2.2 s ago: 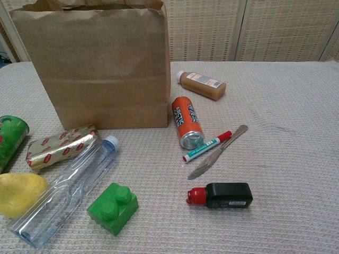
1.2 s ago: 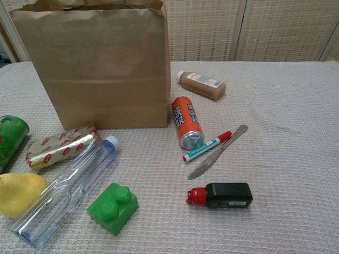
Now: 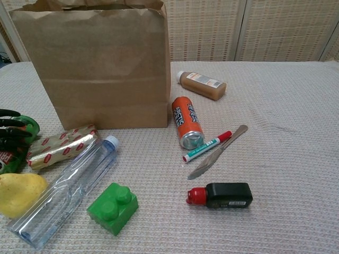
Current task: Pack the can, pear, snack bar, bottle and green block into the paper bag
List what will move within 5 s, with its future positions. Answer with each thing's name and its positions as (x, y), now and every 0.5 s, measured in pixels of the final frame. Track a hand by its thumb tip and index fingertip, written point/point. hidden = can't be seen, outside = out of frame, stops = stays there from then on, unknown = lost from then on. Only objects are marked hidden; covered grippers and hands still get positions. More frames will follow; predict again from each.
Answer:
green chip can: (14, 146) (12, 151) (9, 156) hidden hidden hidden (96, 4) (92, 6) (97, 7) hidden hidden
yellow pear: (21, 194) (22, 193) (28, 189) stops
five-fingered robot hand: (0, 159)/(30, 146) (0, 165)/(31, 155) (0, 167)/(30, 158) outside outside outside outside (86, 2)/(103, 1) (91, 3)/(109, 0) outside outside

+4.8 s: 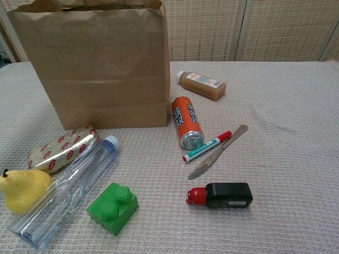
yellow pear: (25, 190) (25, 190) (25, 190) (25, 190) (26, 190) (24, 178) (21, 153) (2, 63) hidden hidden (113, 11)
gold foil snack bar: (63, 150) (63, 150) (63, 150) (63, 150) (63, 150) (60, 150) (52, 151) stops
five-fingered robot hand: outside outside (0, 180)/(10, 128) (0, 200)/(46, 143) (19, 209)/(69, 158) (23, 197)/(68, 155) (25, 170)/(56, 142) (0, 82)/(14, 51) outside outside (120, 13)/(130, 2)

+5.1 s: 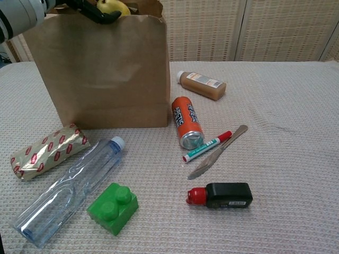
gold foil snack bar: (50, 151) (50, 151) (50, 151) (50, 151) (50, 151) (50, 151) (50, 151) (50, 148) (49, 144) (23, 121) hidden
five-fingered robot hand: (120, 13)/(130, 2) (100, 1)/(119, 0) outside outside (4, 172)/(27, 120) (24, 174)/(50, 126) (38, 176)/(63, 131) (40, 169)/(63, 130) (40, 161)/(60, 130) (16, 134)/(24, 106) outside

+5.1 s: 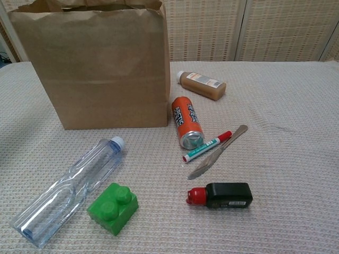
clear plastic bottle: (69, 193) (69, 193) (69, 193) (69, 193) (69, 193) (69, 193) (69, 193) (69, 193) (69, 193) (76, 195) (83, 190)
green toy block: (113, 208) (113, 208) (113, 208) (113, 208) (113, 208) (113, 208) (113, 208) (113, 208) (113, 208) (113, 208) (121, 204)
five-fingered robot hand: outside outside (101, 8)/(117, 0) outside outside outside (0, 132)/(11, 116) (8, 188)/(66, 180) (29, 188)/(84, 182) (53, 197)/(104, 205) (69, 188)/(120, 196)

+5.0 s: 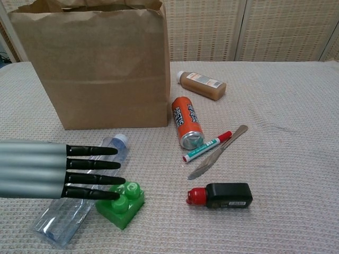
clear plastic bottle: (83, 190) (80, 180) (70, 179) hidden hidden hidden hidden (107, 4) (126, 8) (145, 10) (145, 10)
green toy block: (121, 204) (134, 188) (149, 165) (154, 155) stops
five-fingered robot hand: (69, 188)/(120, 196) (70, 175)/(120, 179) (61, 174)/(103, 175) outside outside outside outside outside (107, 5)/(122, 0) (89, 4)/(111, 0) outside

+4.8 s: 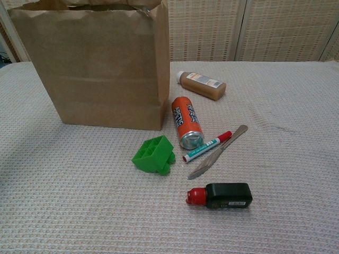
green toy block: (154, 155) (154, 155) (154, 155) (154, 155) (154, 155) (155, 153) (144, 144) (58, 112) hidden hidden (134, 12)
five-fingered robot hand: outside (15, 124)/(29, 98) (83, 166)/(129, 123) (126, 177)/(172, 144) (140, 170)/(181, 140) (154, 168)/(188, 144) (146, 158)/(165, 147) (62, 126)/(79, 116) outside outside (142, 19)/(146, 2)

